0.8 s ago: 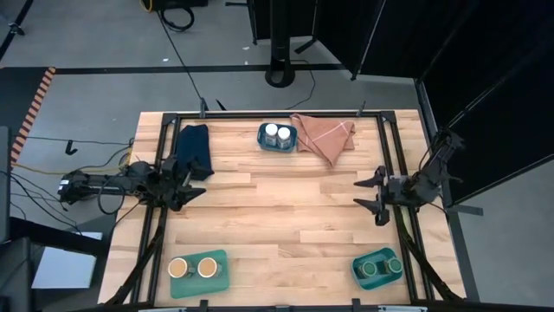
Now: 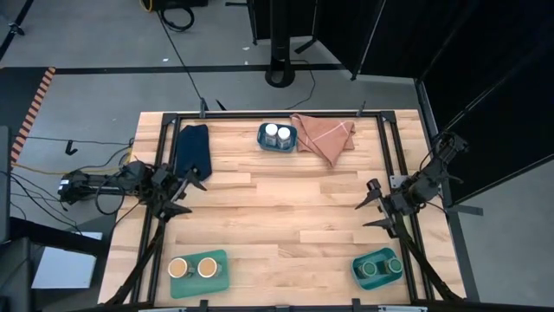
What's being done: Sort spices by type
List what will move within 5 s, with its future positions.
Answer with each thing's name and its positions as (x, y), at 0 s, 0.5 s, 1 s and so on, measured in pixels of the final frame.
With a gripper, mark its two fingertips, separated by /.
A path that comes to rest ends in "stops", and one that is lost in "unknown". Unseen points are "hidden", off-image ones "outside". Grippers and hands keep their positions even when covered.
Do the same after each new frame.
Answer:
robot's left gripper: (206, 192)/(191, 212) (169, 225)/(145, 237) (135, 236)/(115, 241) (180, 231)/(157, 241) (217, 178)/(213, 200) (217, 167)/(216, 188) (215, 166)/(214, 187) (213, 164)/(212, 185) (214, 163)/(213, 184) (218, 167)/(217, 188) (214, 156)/(218, 171)
robot's right gripper: (363, 226)/(355, 209) (383, 242)/(370, 227) (376, 238)/(364, 223) (368, 230)/(358, 214) (360, 223)/(352, 206) (357, 218)/(349, 201) stops

